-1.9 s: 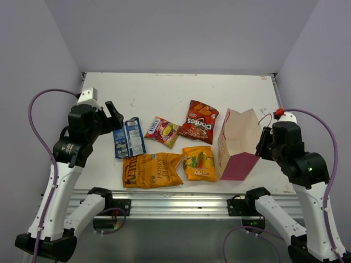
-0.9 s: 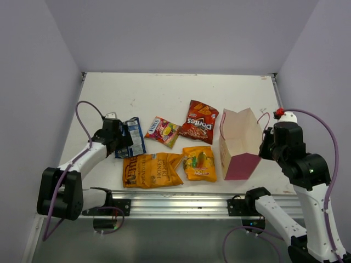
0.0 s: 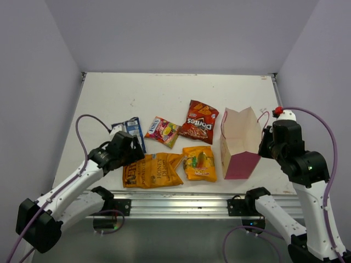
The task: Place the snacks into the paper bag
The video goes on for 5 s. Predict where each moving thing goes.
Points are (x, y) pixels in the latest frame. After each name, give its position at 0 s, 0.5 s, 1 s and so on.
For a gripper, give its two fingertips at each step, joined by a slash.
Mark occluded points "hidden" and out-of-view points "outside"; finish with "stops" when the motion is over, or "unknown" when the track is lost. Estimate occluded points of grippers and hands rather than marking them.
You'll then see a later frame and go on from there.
orange Honey Dijon chip bag: (152, 170) (152, 170) (157, 154) (183, 123) (228, 91) (242, 91) (245, 108) (242, 116) (241, 122) (240, 131) (240, 132)
blue snack bag: (129, 139) (129, 139) (131, 133) (132, 128) hidden (133, 128) stops
robot's left gripper: (125, 161)/(143, 155) (123, 175)/(142, 169) (134, 169)/(134, 169) (168, 110)/(168, 110) (222, 87)/(222, 87) (229, 82)/(229, 82) (233, 95)/(233, 95) (234, 109)/(234, 109) (238, 119)/(238, 119) (241, 140)/(241, 140) (246, 143)/(246, 143)

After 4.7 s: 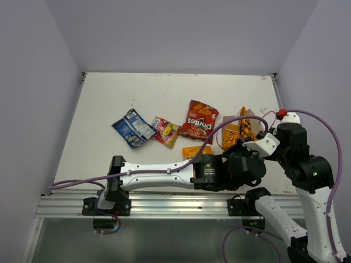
yellow mango candy bag: (199, 163) (199, 163) (199, 163) (199, 163) (199, 163) (199, 163) (194, 162) (215, 123) (240, 93) (245, 119) (248, 131)
robot's left gripper: (242, 142)/(242, 142) (247, 141)/(247, 141) (246, 130)/(254, 137) (198, 115)/(220, 123) (179, 148)/(198, 152) (182, 158)/(201, 161) (196, 160)/(196, 160) (203, 109)/(203, 109) (243, 95)/(243, 95) (245, 119)/(245, 119) (238, 115)/(260, 130)
robot's right gripper: (263, 146)/(264, 146) (265, 142)/(265, 142) (266, 146)/(266, 146) (259, 144)/(259, 144) stops

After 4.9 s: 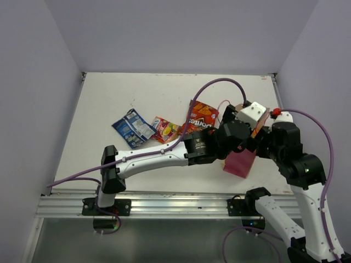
yellow mango candy bag: (248, 130) (247, 134) (247, 137) (247, 137) (247, 137) (247, 137) (246, 139) hidden hidden hidden (244, 142)
red Doritos bag: (199, 122) (199, 122) (199, 122) (198, 122) (200, 98) (214, 75) (240, 105) (251, 125) (248, 128) (245, 125) (243, 123)
robot's left gripper: (238, 119)/(259, 133) (162, 66)/(186, 63) (179, 107)/(196, 109) (183, 116)/(196, 117) (187, 116)/(187, 116) (226, 57)/(226, 57) (241, 105)/(241, 105) (254, 129)/(254, 129) (241, 140)/(241, 140) (217, 105)/(238, 114) (123, 117)/(142, 111)

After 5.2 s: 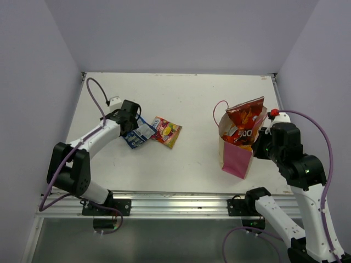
red Doritos bag: (243, 123) (243, 123) (243, 123) (243, 123) (243, 125) (243, 128) (244, 133) stops
blue snack bag: (133, 128) (132, 127) (138, 111) (166, 58) (250, 92) (246, 105) (252, 122) (247, 127) stops
robot's left gripper: (111, 134)/(128, 127) (115, 136)/(131, 130) (123, 130)/(123, 130) (163, 65)/(163, 65) (243, 95)/(243, 95) (240, 110)/(240, 110) (241, 130)/(241, 130) (236, 130)/(236, 131) (210, 86)/(231, 96) (152, 122)/(171, 125) (149, 127)/(166, 130)

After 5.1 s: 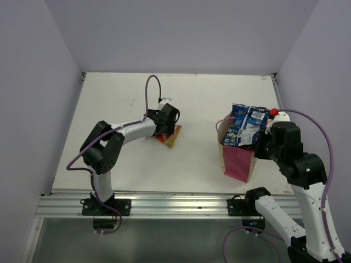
pink paper bag: (240, 145) (240, 145) (240, 145) (239, 146) (239, 147) (239, 147) (239, 147) (239, 147) (239, 147) (239, 147) (232, 142)
blue snack bag: (245, 126) (245, 126) (245, 127) (243, 131) (240, 136) (239, 138) (239, 140) (240, 138) (240, 138) (240, 138) (235, 131)
colourful Fox's candy bag: (163, 132) (171, 119) (222, 95) (259, 116) (253, 126) (247, 128) (242, 129) (241, 128) (240, 128) (241, 127) (237, 121)
robot's left gripper: (150, 127)/(166, 129) (160, 125)/(160, 125) (216, 66)/(216, 66) (264, 123)/(265, 123) (249, 127)/(249, 127) (242, 132)/(242, 132) (236, 128)/(239, 130) (209, 98)/(233, 109) (209, 124)/(229, 133) (214, 132)/(224, 137) (216, 131)/(216, 131)

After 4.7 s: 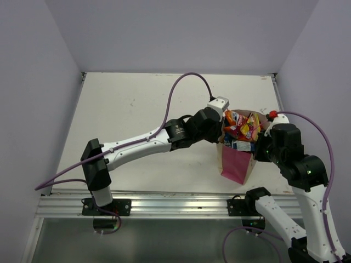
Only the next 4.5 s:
pink paper bag: (240, 146) (226, 138) (203, 134) (187, 131) (184, 137) stops
blue snack bag: (241, 136) (230, 127) hidden (189, 113) hidden hidden (184, 133) stops
colourful Fox's candy bag: (242, 126) (233, 117) (207, 109) (188, 106) (178, 116) (179, 117) stops
robot's left gripper: (221, 133)/(221, 133) (211, 126)/(211, 126) (189, 125)/(189, 125) (171, 123)/(171, 123) (172, 126)/(172, 126) (170, 135)/(170, 135) (169, 131)/(170, 131) (147, 101)/(173, 99) (64, 106)/(89, 93) unknown
robot's right gripper: (252, 149)/(253, 149) (246, 138)/(246, 138) (218, 130)/(218, 130) (203, 126)/(203, 126) (198, 127)/(198, 127) (199, 134)/(199, 134) (198, 131)/(205, 129) (210, 113)/(231, 110) (238, 102)/(266, 107) unknown

